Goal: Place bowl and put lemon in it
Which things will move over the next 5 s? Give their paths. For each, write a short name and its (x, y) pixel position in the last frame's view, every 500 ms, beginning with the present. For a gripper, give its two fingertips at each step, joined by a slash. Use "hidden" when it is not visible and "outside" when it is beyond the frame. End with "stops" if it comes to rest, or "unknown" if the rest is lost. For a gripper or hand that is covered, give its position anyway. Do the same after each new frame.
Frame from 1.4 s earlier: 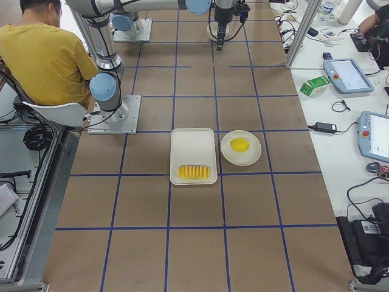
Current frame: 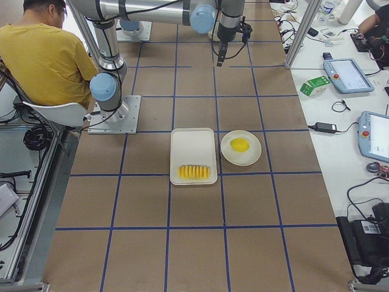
yellow lemon: (239, 145) (239, 145) (239, 145) (239, 145) (240, 145) (240, 143) (229, 111) (222, 77) (223, 64) (225, 50) (222, 48)
small white bowl: (218, 32) (218, 32) (218, 32) (218, 32) (219, 30) (220, 29) hidden (216, 56) stops
right gripper (near arm): (219, 66)/(220, 60) (233, 107)/(234, 99) (239, 134)/(240, 125) (240, 153)/(241, 142) (241, 153)/(241, 143) (241, 150)/(241, 141) (229, 118)/(230, 109) (221, 84)/(223, 76) (222, 70)/(224, 62) (224, 56)/(225, 48) (221, 54)/(222, 47)
left gripper (far arm): (218, 26)/(218, 22) (218, 27)/(218, 24) (218, 28)/(218, 25) (218, 28)/(218, 26) (219, 27)/(219, 24) (219, 26)/(219, 23) (218, 37)/(218, 35) (217, 50)/(217, 47) (218, 36)/(218, 33) (219, 23)/(219, 19) outside

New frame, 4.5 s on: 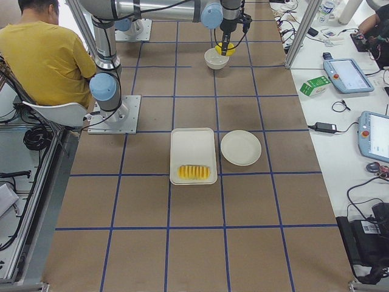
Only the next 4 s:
yellow lemon: (225, 49) (222, 48) (219, 48) (218, 52) (217, 57) (216, 59) stops
right gripper (near arm): (224, 55)/(225, 47) (221, 54)/(222, 47) (218, 53)/(219, 47) (217, 57)/(218, 51) (217, 61)/(217, 55) (216, 62)/(217, 56) (218, 59)/(219, 52) (220, 56)/(220, 50) (218, 60)/(219, 54)

